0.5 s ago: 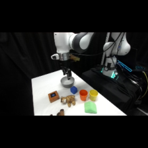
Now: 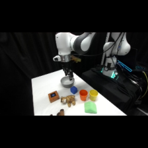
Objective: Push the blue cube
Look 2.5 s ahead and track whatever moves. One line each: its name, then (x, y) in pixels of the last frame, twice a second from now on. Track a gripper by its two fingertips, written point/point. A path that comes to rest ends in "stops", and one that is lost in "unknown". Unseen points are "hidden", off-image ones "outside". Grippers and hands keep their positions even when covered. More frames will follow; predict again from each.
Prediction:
black robot gripper: (66, 76)/(71, 80) (69, 79)/(71, 81) (72, 82)/(73, 84) (74, 87)/(75, 87) stops

